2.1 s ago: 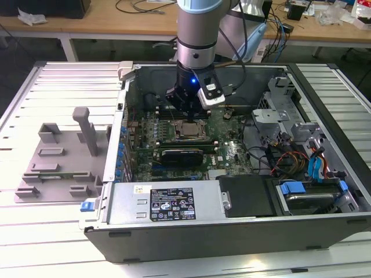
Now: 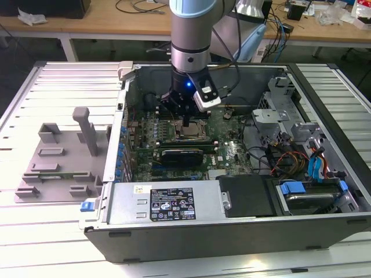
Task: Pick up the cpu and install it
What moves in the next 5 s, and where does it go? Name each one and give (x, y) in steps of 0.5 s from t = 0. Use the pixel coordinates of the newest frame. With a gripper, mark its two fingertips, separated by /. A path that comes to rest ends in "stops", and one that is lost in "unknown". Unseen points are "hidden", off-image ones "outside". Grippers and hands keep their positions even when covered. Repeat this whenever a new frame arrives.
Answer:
gripper: (187, 126)/(186, 126) (184, 126)/(184, 126) (183, 127)/(183, 127) (182, 128)/(182, 128) (181, 129)/(181, 129) stops

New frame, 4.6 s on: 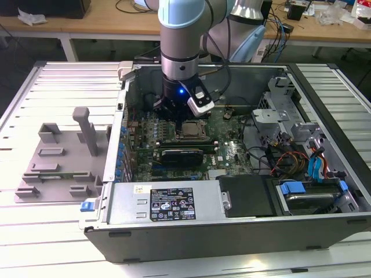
gripper: (179, 130)/(179, 130) (179, 129)/(179, 129) (179, 126)/(179, 126) (179, 124)/(179, 124) (186, 124)/(186, 124) (192, 124)/(192, 124) stops

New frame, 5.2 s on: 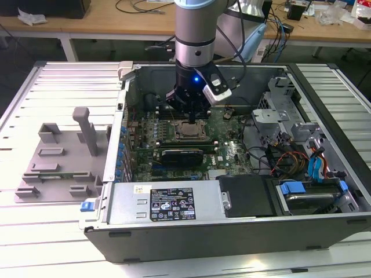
gripper: (192, 123)/(192, 123) (192, 123)/(192, 123) (192, 122)/(192, 122) (192, 120)/(192, 120) (188, 120)/(188, 120) (184, 120)/(184, 120) (184, 118)/(184, 118) (184, 118)/(184, 118) (179, 118)/(179, 118) (171, 118)/(171, 118) (168, 118)/(168, 118)

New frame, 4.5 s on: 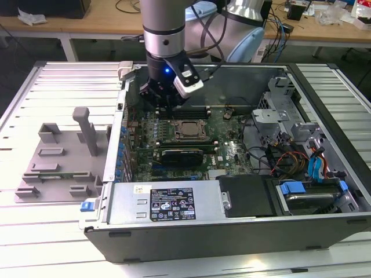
metal CPU socket lever: (172, 114) (172, 114) (172, 114) (172, 114) (172, 114) (172, 114) (172, 114) (174, 113) (176, 113) (183, 114) (187, 115)
gripper: (171, 118)/(171, 118) (168, 118)/(168, 118) (167, 115)/(166, 115) (164, 112)/(164, 112) (164, 110)/(164, 110) (163, 109)/(163, 109) (163, 107)/(163, 107) (168, 107)/(168, 107) (174, 107)/(173, 107) (178, 107)/(178, 107) (179, 108)/(179, 108)

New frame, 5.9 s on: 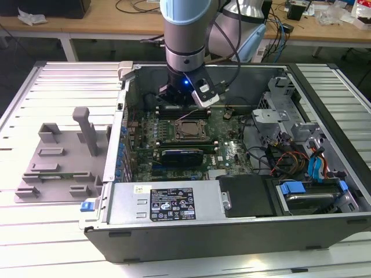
gripper: (186, 112)/(185, 112) (187, 113)/(187, 113) (188, 113)/(188, 113) (190, 114)/(190, 114) (191, 115)/(191, 115) (191, 116)/(191, 116) (192, 118)/(192, 118) stops

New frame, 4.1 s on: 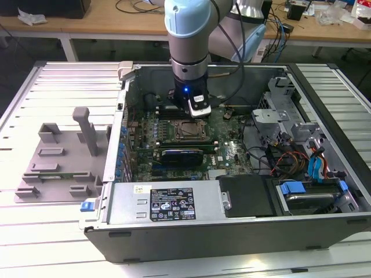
gripper: (193, 119)/(193, 119) (194, 115)/(193, 115) (194, 120)/(194, 120) (194, 122)/(194, 122) (194, 123)/(194, 123) (192, 126)/(192, 126) (192, 126)/(192, 126) (191, 130)/(191, 130) (192, 126)/(192, 126) (192, 126)/(192, 126) (192, 123)/(191, 123)

